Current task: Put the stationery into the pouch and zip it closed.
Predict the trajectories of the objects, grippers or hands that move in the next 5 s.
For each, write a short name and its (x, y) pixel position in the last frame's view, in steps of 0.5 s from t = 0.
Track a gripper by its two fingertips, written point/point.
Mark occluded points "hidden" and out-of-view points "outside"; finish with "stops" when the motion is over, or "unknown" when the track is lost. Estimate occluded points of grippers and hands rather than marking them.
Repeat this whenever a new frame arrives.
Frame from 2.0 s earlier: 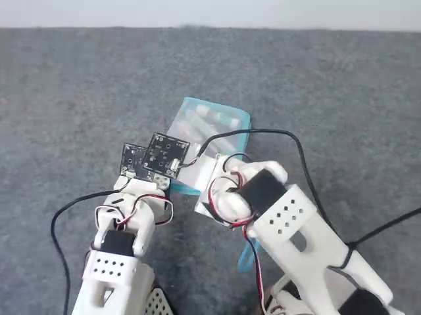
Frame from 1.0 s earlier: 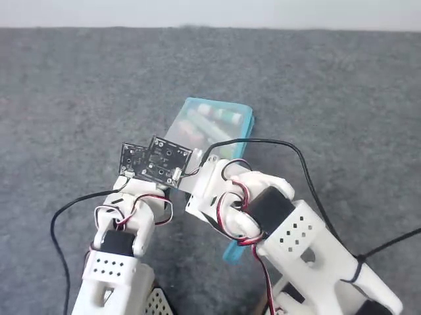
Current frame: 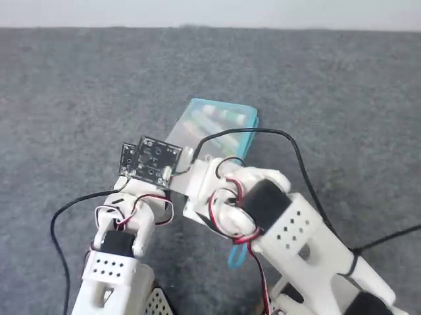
blue mesh zipper pouch: (209, 144) (208, 144) (207, 144) (206, 143) (207, 140) (219, 110) (218, 103) (208, 120) (214, 120) (220, 121) (232, 124)
left gripper: (157, 157)/(161, 158) (157, 155)/(162, 156) (157, 155)/(162, 156) (157, 155)/(162, 156) (156, 156)/(162, 156) (151, 159)/(169, 161) (164, 165)/(193, 174) (183, 169)/(215, 184) (172, 165)/(193, 174) (161, 161)/(171, 164) (165, 164)/(178, 171)
right gripper: (185, 189)/(188, 184) (193, 208)/(210, 182) (205, 197)/(229, 171) (210, 184)/(232, 157) (212, 175)/(227, 155) (232, 138)/(239, 130) (232, 127)/(237, 123) (220, 140)/(225, 137) (230, 139)/(234, 135) (239, 137)/(244, 134) (250, 139)/(255, 136)

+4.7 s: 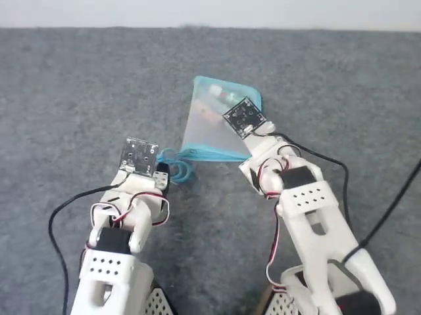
blue mesh zipper pouch: (222, 121) (239, 126) (256, 131) (265, 146) stops
left gripper: (157, 159)/(162, 160) (171, 168)/(189, 179) (185, 176)/(216, 198) (184, 176)/(221, 201) (162, 168)/(209, 181) (154, 159)/(187, 164) (158, 165)/(162, 166) (155, 185)/(159, 187) stops
right gripper: (243, 136)/(247, 133) (255, 141)/(260, 138) (268, 145)/(273, 142) (272, 155)/(282, 150) (277, 174)/(284, 171) (283, 187)/(288, 185) (290, 192)/(295, 190) (293, 196)/(298, 194) stops

